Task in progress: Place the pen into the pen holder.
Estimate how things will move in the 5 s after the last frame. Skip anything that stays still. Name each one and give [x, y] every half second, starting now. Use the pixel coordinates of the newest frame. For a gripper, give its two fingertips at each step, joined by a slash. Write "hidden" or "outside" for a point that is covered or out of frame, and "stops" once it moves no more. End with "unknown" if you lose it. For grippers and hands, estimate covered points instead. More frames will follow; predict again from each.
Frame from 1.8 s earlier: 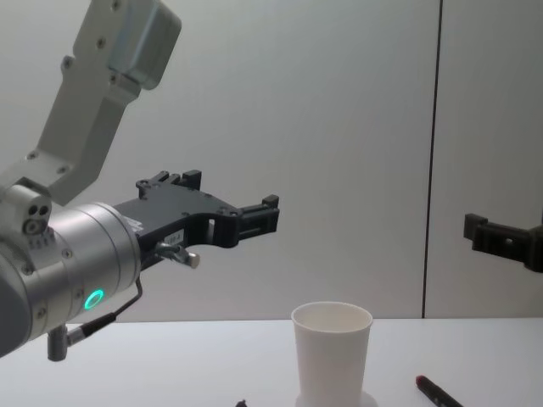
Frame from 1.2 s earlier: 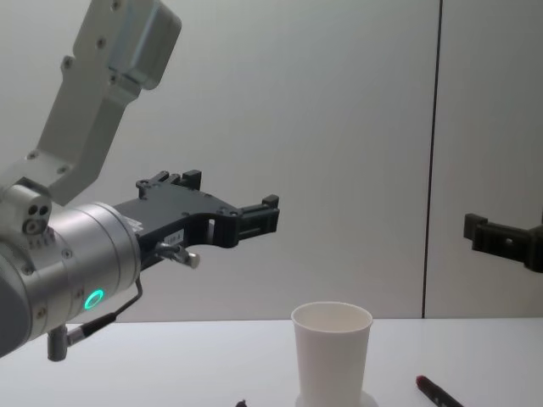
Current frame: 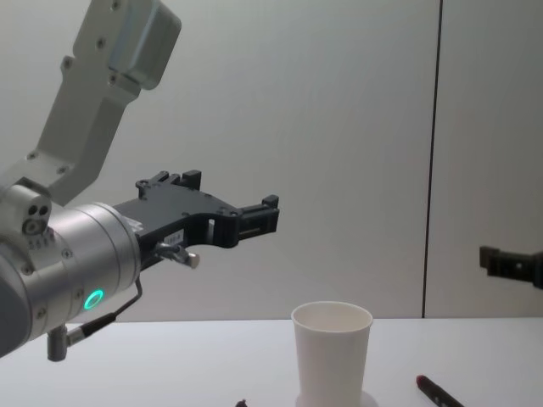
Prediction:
black marker with red ends: [451, 405] [451, 405] [451, 405] [451, 405] [451, 405] [451, 405] [451, 405] [456, 405] [462, 391] [464, 359] [445, 304]
right gripper: [484, 256]/[541, 255] [474, 297]/[534, 289] [463, 333]/[522, 320] [447, 351]/[504, 338] [432, 370]/[486, 356] [419, 387]/[470, 373] [421, 399]/[463, 386] [440, 403]/[460, 396] [449, 387]/[460, 381] [449, 352]/[460, 346] [432, 297]/[443, 291]

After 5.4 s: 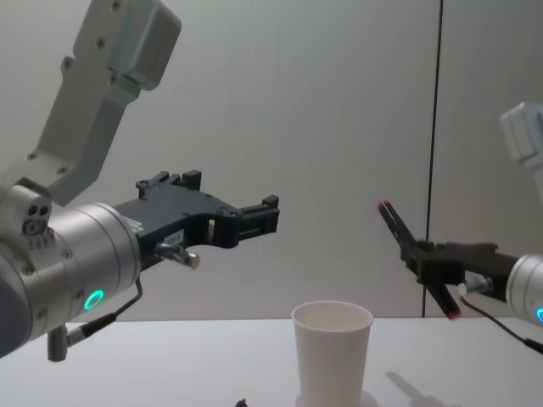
black marker with red ends: [419, 259] [377, 219] [354, 231] [335, 245] [325, 285] [312, 335] [323, 340] [327, 341] stops
right gripper: [406, 254]/[422, 248] [366, 212]/[382, 205] [343, 225]/[359, 218] [325, 239]/[340, 233] [311, 249]/[331, 241] [300, 253]/[333, 243] [299, 249]/[347, 234] [333, 227]/[387, 218] [374, 201]/[432, 199] [440, 208]/[504, 210] [488, 235]/[541, 239]

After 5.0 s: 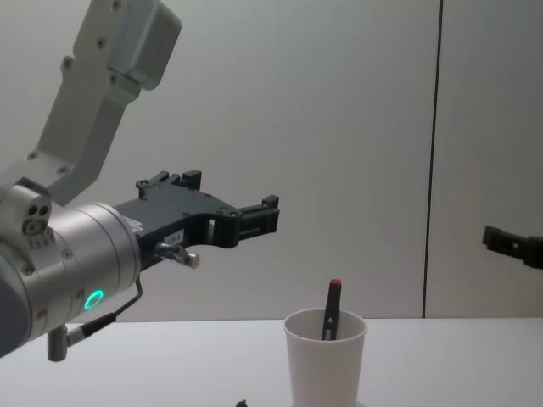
black and silver pen: [212, 405] [212, 405] [212, 405] [212, 405] [212, 405] hidden [212, 405] [212, 405] [211, 405] [208, 405] [197, 402]
left gripper: [193, 176]/[271, 201] [194, 180]/[273, 204] [198, 208]/[274, 227] [198, 264]/[270, 277] [194, 327]/[264, 335] [186, 373]/[256, 388] [177, 400]/[247, 405] outside outside outside outside
right gripper: [488, 235]/[541, 239] [503, 246]/[541, 250] [509, 250]/[541, 254] stops

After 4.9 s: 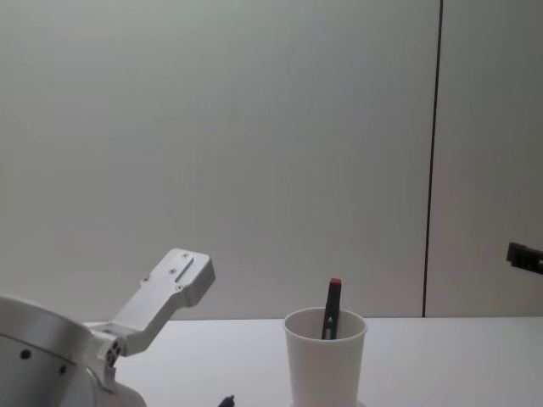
black and silver pen: [200, 405] [183, 383] [194, 327] [213, 263] [232, 199] [267, 169] [285, 161] [290, 159] [295, 158] stops
left gripper: outside [168, 385]/[182, 389] [180, 335]/[195, 339] [196, 273]/[211, 276] [212, 211]/[227, 213] [241, 185]/[257, 187] [257, 179]/[273, 180] [261, 178]/[277, 179] [265, 177]/[281, 178] stops
right gripper: [512, 252]/[541, 256] [512, 252]/[541, 256] [512, 252]/[541, 256] [512, 252]/[541, 256] [512, 252]/[541, 256] [512, 252]/[541, 256] [510, 249]/[541, 253] [503, 243]/[541, 247] [497, 236]/[541, 240] [478, 206]/[532, 210] [455, 169]/[499, 178]

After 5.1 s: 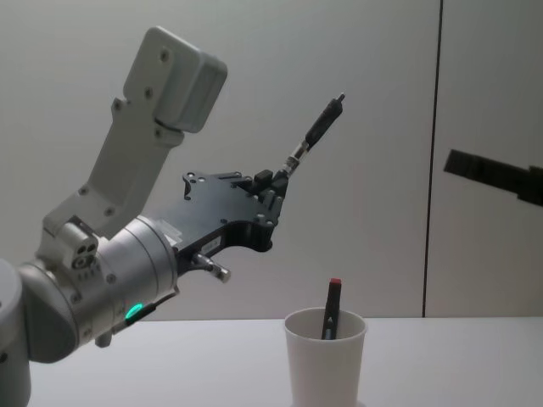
right gripper: [451, 161]/[491, 172] [422, 120]/[446, 145] [399, 98]/[420, 130] [375, 91]/[400, 126] [354, 92]/[387, 130] [336, 95]/[375, 135] [321, 98]/[366, 140] [305, 98]/[355, 141] [288, 96]/[342, 139] [283, 108]/[324, 139] [291, 123]/[310, 136]

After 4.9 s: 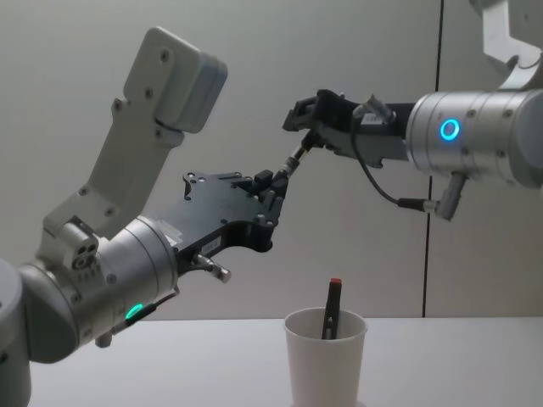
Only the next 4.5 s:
black and silver pen: [296, 158] [296, 154] [298, 152] [303, 152] [310, 153] [337, 159] [357, 165] [360, 182] [352, 312] [337, 347]
left gripper: [266, 176]/[282, 178] [266, 176]/[282, 178] [260, 172]/[291, 185] [252, 166]/[302, 193] [243, 162]/[311, 199] stops
right gripper: [289, 121]/[312, 137] [293, 124]/[307, 134] [294, 121]/[309, 132] [299, 120]/[314, 131] [306, 120]/[320, 130] [331, 124]/[344, 131] [348, 132]/[361, 137] [348, 149]/[361, 151] [330, 160]/[357, 162] [315, 157]/[361, 163]

